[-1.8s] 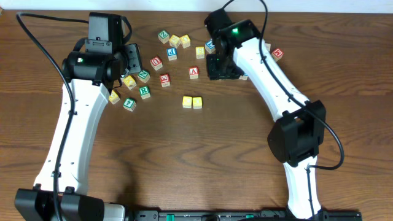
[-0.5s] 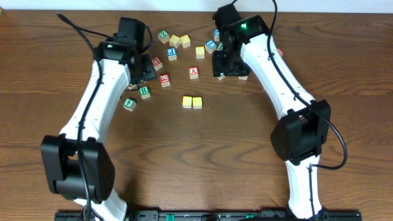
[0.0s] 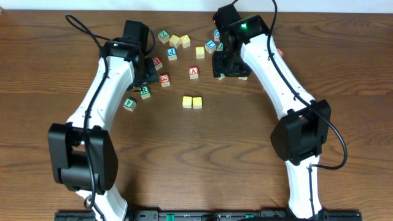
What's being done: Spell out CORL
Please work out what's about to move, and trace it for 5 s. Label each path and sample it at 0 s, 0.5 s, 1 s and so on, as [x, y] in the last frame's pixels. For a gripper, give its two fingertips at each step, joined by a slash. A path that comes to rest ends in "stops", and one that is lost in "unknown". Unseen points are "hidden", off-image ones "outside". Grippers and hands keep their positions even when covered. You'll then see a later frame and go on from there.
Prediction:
robot's left gripper: [134, 83]/[150, 78] [136, 88]/[151, 83] [139, 91]/[153, 86] [138, 90]/[151, 86] [140, 91]/[150, 88] [140, 92]/[150, 89] [140, 94]/[149, 92] [142, 93]/[148, 91] [140, 81]/[147, 79] [185, 89]/[193, 89] [201, 101]/[208, 101]
robot's right gripper: [217, 75]/[234, 75] [217, 75]/[235, 75] [217, 75]/[235, 75] [217, 75]/[235, 75] [217, 75]/[235, 75] [217, 76]/[235, 75] [217, 76]/[236, 75] [222, 74]/[239, 73] [255, 54]/[275, 57] [269, 50]/[289, 54] [269, 51]/[289, 56]

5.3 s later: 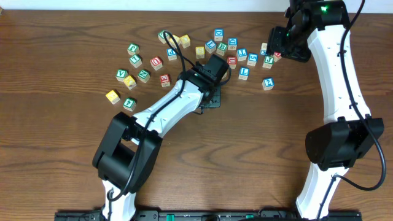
robot's left gripper: [202, 101]/[209, 101] [205, 100]/[212, 99] [205, 103]/[212, 103] [205, 104]/[212, 103] [204, 104]/[213, 103] [204, 103]/[213, 103] [206, 85]/[216, 85] [156, 65]/[167, 63] [123, 67]/[133, 64] [116, 68]/[127, 64] [116, 68]/[127, 64]
robot's right gripper: [269, 51]/[289, 56] [269, 51]/[290, 56] [269, 51]/[290, 56] [269, 51]/[290, 56] [269, 51]/[290, 56] [269, 51]/[290, 56] [268, 51]/[290, 56] [264, 49]/[287, 54] [247, 54]/[266, 57] [244, 63]/[261, 67] [240, 65]/[255, 69]

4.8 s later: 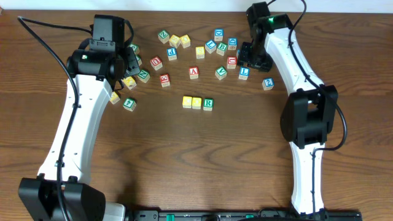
blue L block: [244, 73] [244, 74] [244, 76] [240, 89] [227, 95] [221, 97] stops
robot's left gripper: [116, 68]/[127, 64] [116, 68]/[127, 64] [116, 68]/[127, 64] [116, 68]/[127, 64] [116, 68]/[127, 64] [116, 68]/[127, 64] [116, 68]/[127, 64] [116, 68]/[127, 64] [116, 68]/[126, 64] [104, 69]/[114, 64] [103, 69]/[114, 64]
robot's right gripper: [242, 65]/[257, 69] [238, 69]/[251, 72] [242, 75]/[248, 76] [237, 89]/[244, 90] [221, 96]/[229, 96] [216, 100]/[224, 99] [216, 102]/[227, 101] [214, 90]/[227, 88] [217, 85]/[222, 85] [209, 88]/[212, 87] [201, 100]/[203, 99]

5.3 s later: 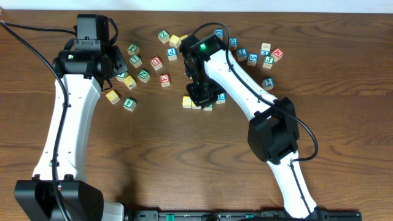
robot's right gripper: [204, 107]/[205, 106] [208, 110]/[208, 110] [208, 107]/[208, 107] [209, 107]/[209, 107] [193, 105]/[193, 105] [188, 113]/[188, 113] [193, 113]/[193, 113] [195, 109]/[196, 108] [198, 109]/[198, 109] [190, 112]/[190, 111] [186, 106]/[187, 105]

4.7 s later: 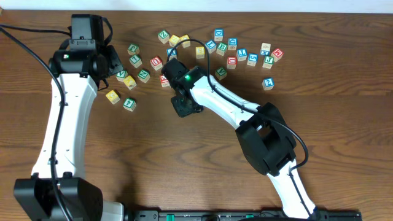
robot's left gripper: [99, 69]/[110, 64] [101, 70]/[111, 65] [116, 72]/[125, 68] [148, 81]/[149, 80] [159, 88]/[160, 87] [165, 94]/[166, 94] [167, 95]/[168, 95] [177, 98]/[178, 98] [179, 97]/[180, 97] [186, 100]/[187, 99] [187, 100]/[187, 100]
robot's right gripper: [187, 109]/[188, 109] [187, 104]/[188, 104] [192, 86]/[193, 86] [235, 81]/[235, 81] [233, 97]/[233, 97] [232, 98]/[232, 98] stops

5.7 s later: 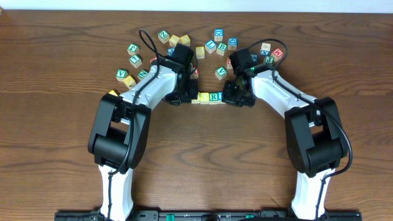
robot's left gripper: [189, 100]/[190, 100] [188, 100]/[189, 100] [178, 90]/[179, 90] [164, 68]/[165, 68] [147, 68]/[148, 68] [137, 67]/[138, 67] [134, 67]/[135, 67] [134, 67]/[135, 67] [134, 68]/[136, 68] stops
robot's right gripper: [229, 102]/[229, 102] [231, 105]/[231, 105] [235, 99]/[235, 99] [218, 86]/[219, 86] [202, 77]/[204, 77] [196, 85]/[196, 85] [198, 88]/[199, 88] [198, 88]/[199, 88] [209, 82]/[211, 82] [217, 84]/[217, 84] [218, 87]/[218, 87]

